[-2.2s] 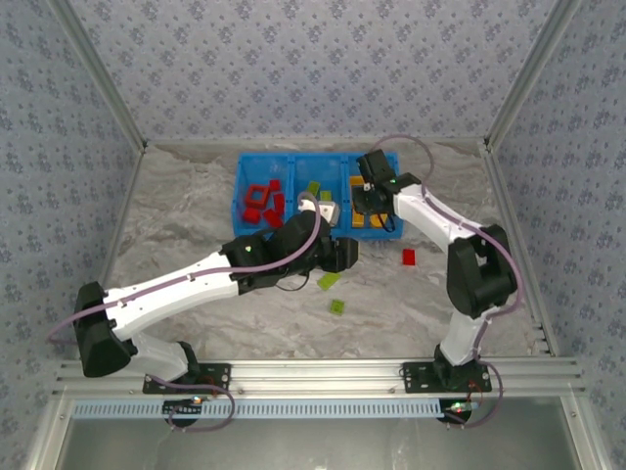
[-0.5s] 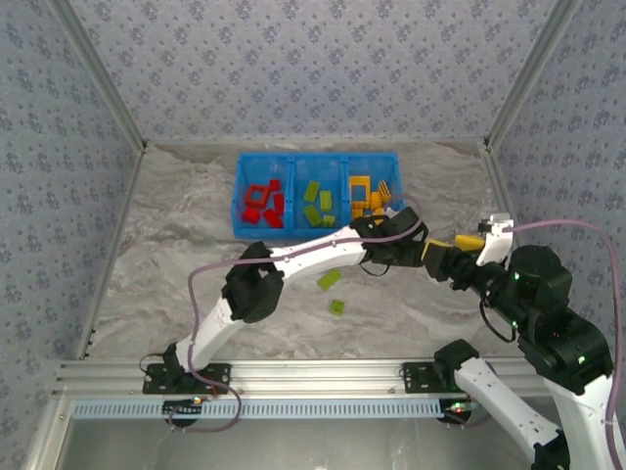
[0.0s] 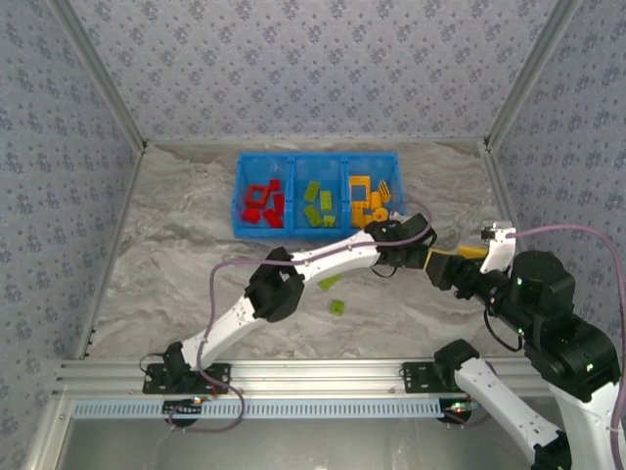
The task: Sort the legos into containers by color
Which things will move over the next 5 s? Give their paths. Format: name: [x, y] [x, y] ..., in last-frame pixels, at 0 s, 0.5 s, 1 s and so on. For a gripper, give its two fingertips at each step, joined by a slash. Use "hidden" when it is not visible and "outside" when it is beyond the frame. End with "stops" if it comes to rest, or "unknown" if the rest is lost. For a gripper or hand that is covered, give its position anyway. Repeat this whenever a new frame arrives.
robot's left gripper: [392, 257]/[418, 258] [398, 258]/[411, 260] [385, 263]/[395, 265] [288, 225]/[298, 223] [260, 224]/[270, 221] [256, 222]/[266, 219] [250, 221]/[267, 216] [259, 228]/[280, 228] [243, 275]/[261, 277] stops
robot's right gripper: [429, 251]/[456, 249] [427, 253]/[453, 253] [424, 254]/[452, 250] [343, 265]/[366, 248] [284, 269]/[306, 250] [280, 267]/[303, 248] [281, 265]/[305, 246] [316, 267]/[344, 262] [316, 277]/[344, 284] [320, 270]/[340, 282] [321, 271]/[336, 284]

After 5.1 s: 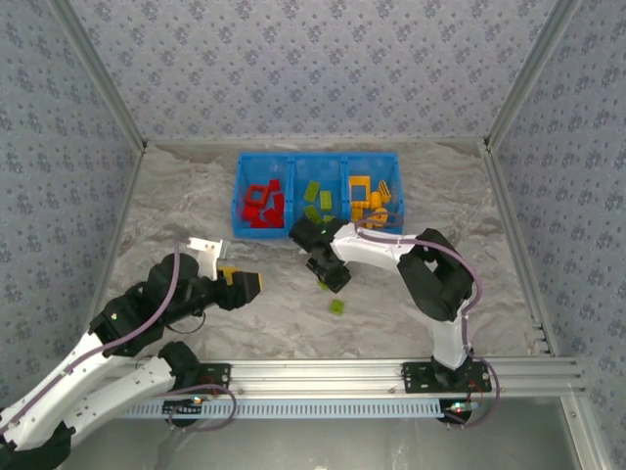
long green brick: [329, 279] [329, 279] [324, 255] [319, 230] [317, 216] [321, 213] [326, 211] stops
robot's left gripper: [242, 273]/[262, 276] [243, 270]/[262, 274] [245, 270]/[265, 274] [258, 253]/[279, 255] [264, 246]/[285, 247] [265, 245]/[286, 246] [265, 245]/[286, 246] [270, 254]/[290, 255] [282, 302]/[302, 309] [275, 309]/[295, 314] [273, 306]/[293, 311]
robot's right gripper: [322, 271]/[336, 284] [327, 277]/[336, 287] [330, 274]/[337, 281] [325, 224]/[333, 228] [325, 198]/[333, 199] [321, 202]/[330, 203] [310, 193]/[329, 195] [327, 202]/[347, 203] [329, 293]/[358, 296] [326, 306]/[349, 312] [335, 300]/[346, 302]

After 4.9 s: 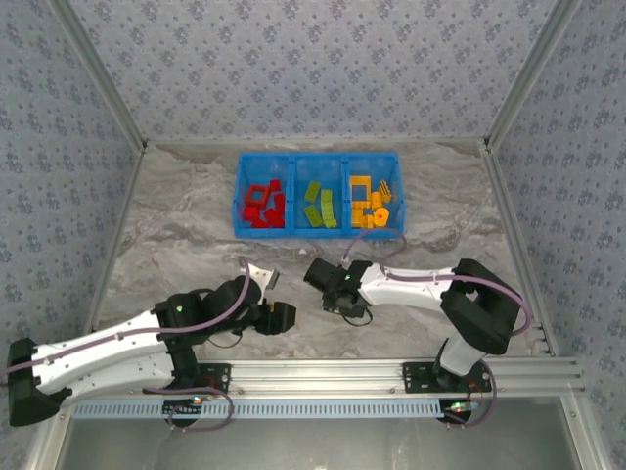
robot's left gripper: [274, 307]/[294, 312] [259, 253]/[283, 253] [257, 241]/[281, 238] [258, 241]/[282, 239] [253, 239]/[277, 235] [202, 231]/[221, 215] [166, 256]/[192, 232] [157, 258]/[189, 244] [167, 224]/[199, 216] [172, 231]/[205, 226] [171, 230]/[204, 224]
robot's right gripper: [335, 304]/[345, 307] [316, 213]/[327, 215] [301, 214]/[310, 215] [298, 218]/[315, 220] [316, 195]/[335, 194] [428, 231]/[451, 238] [440, 241]/[475, 257] [425, 235]/[459, 243] [426, 227]/[460, 232] [419, 223]/[453, 225] [420, 222]/[454, 225]

